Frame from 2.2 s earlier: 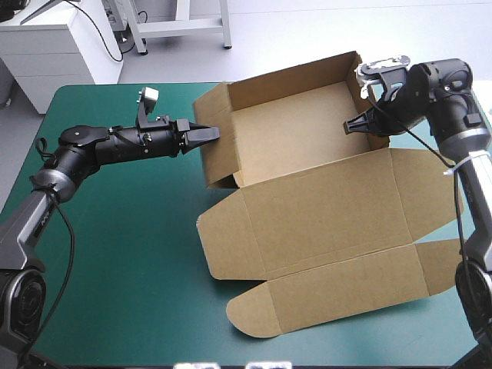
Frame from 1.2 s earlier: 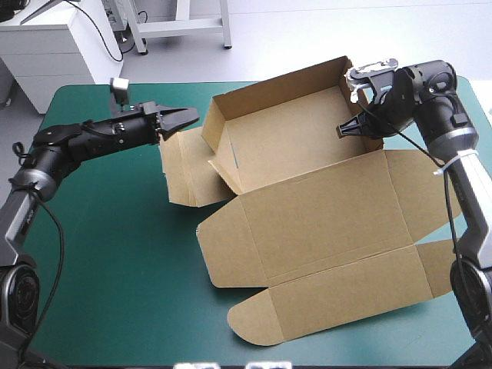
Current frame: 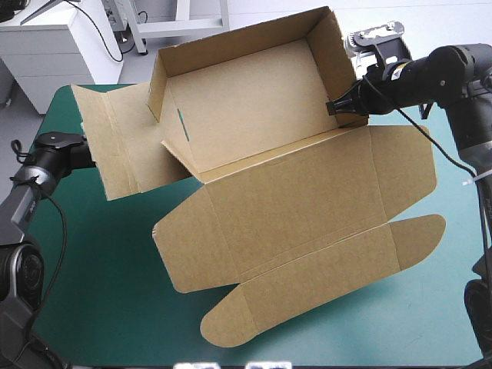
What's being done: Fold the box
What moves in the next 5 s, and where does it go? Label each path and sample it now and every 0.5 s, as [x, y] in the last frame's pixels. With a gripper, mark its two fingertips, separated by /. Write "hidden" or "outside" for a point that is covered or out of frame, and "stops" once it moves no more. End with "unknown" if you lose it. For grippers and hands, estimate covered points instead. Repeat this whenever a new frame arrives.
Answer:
brown cardboard box: [271, 171] [296, 171] [303, 171] [306, 171] [308, 171] [309, 171] [311, 172] [313, 172] [320, 174] [317, 166] [313, 158]
left gripper: [171, 146]/[170, 151] [200, 143]/[200, 149] [212, 137]/[211, 143] [212, 132]/[211, 137] [203, 125]/[201, 132] [197, 120]/[193, 132] [198, 118]/[192, 135] [212, 124]/[203, 140] [232, 134]/[221, 145] [229, 129]/[219, 141] [226, 124]/[217, 137]
right gripper: [346, 107]/[351, 105] [354, 108]/[360, 106] [354, 108]/[360, 107] [355, 109]/[360, 107] [356, 110]/[361, 108] [357, 110]/[362, 108] [357, 110]/[363, 108] [358, 110]/[363, 108] [358, 110]/[363, 108] [354, 105]/[360, 103] [352, 100]/[357, 98]

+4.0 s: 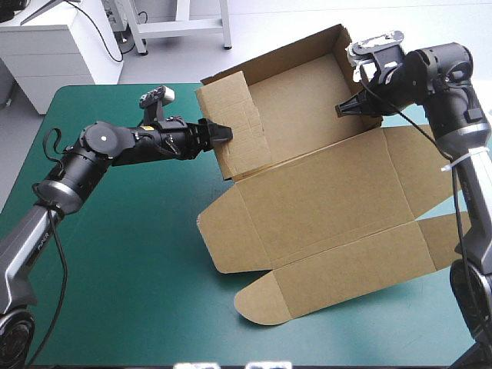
brown cardboard box: [321, 175] [317, 166] [313, 158] [308, 158] [296, 176] [294, 203] [293, 231] [296, 243] [303, 243] [305, 240] [303, 230]
left gripper: [232, 134]/[221, 145] [229, 129]/[219, 141] [226, 124]/[217, 137] [220, 121]/[213, 132] [215, 129]/[208, 133] [219, 147]/[212, 150] [223, 166]/[216, 167] [228, 175]/[219, 175] [234, 177]/[221, 177] [245, 168]/[221, 170] [252, 141]/[216, 144]
right gripper: [358, 110]/[364, 108] [354, 105]/[360, 103] [352, 100]/[357, 99] [352, 101]/[357, 100] [345, 120]/[350, 118] [344, 145]/[349, 144] [343, 171]/[349, 170] [341, 182]/[351, 180] [338, 183]/[357, 180] [333, 174]/[361, 171] [339, 158]/[372, 154]

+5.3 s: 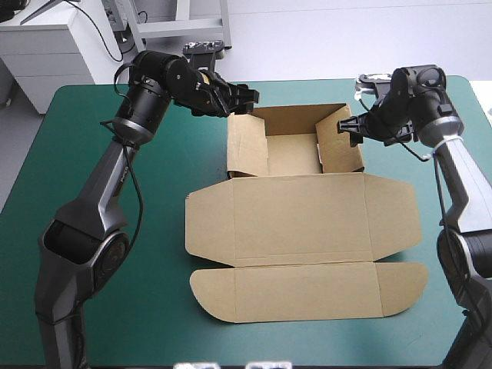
brown cardboard box: [301, 220] [301, 220] [302, 220] [304, 221] [309, 224] [409, 177] [432, 180] [431, 188] [427, 193] [424, 197] [424, 197]
left gripper: [249, 111]/[208, 115] [237, 106]/[203, 113] [179, 186]/[165, 196] [136, 249]/[135, 260] [122, 280]/[121, 288] [121, 276]/[121, 284] stops
right gripper: [353, 146]/[387, 144] [354, 144]/[388, 142] [346, 155]/[377, 154] [344, 162]/[367, 162] [353, 161]/[360, 160] [470, 123]/[471, 124] [490, 139]/[490, 141] [483, 130]/[490, 134] [473, 111]/[490, 117] [461, 104]/[486, 112] [443, 160]/[461, 164]

